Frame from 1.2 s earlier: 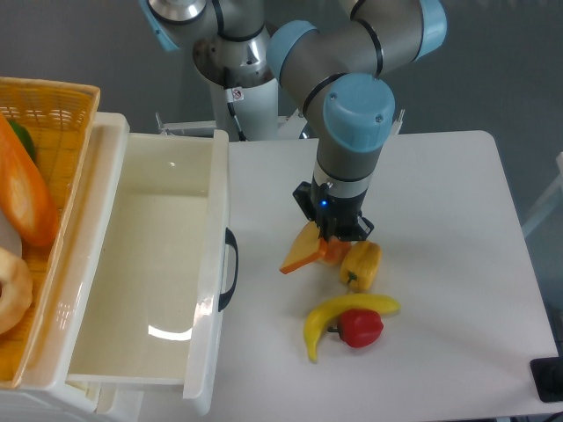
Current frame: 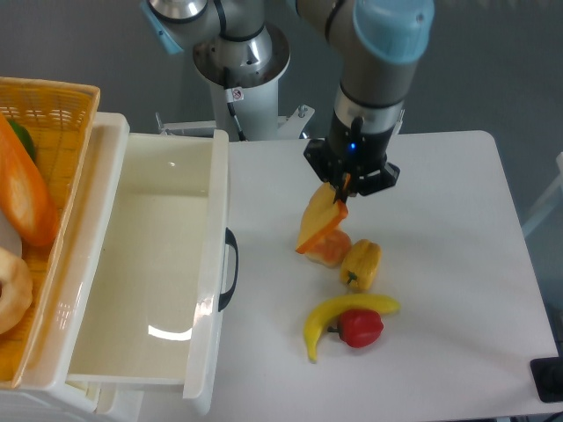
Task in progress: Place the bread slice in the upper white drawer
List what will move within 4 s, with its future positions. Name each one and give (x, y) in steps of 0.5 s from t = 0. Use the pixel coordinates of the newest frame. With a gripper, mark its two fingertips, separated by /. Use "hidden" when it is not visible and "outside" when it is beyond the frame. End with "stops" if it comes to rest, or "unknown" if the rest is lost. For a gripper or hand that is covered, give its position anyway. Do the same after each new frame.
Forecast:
bread slice: (321, 218) (285, 193) (244, 163) (208, 164) (182, 185) (169, 224) (171, 270) (143, 306) (143, 306)
gripper: (342, 201)/(342, 201) (304, 174)/(304, 174) (265, 126)/(265, 126) (227, 140)/(227, 140) (204, 159)/(204, 159) (173, 200)/(172, 199) (194, 214)/(147, 199) (228, 209)/(174, 194) (313, 203)/(250, 186)

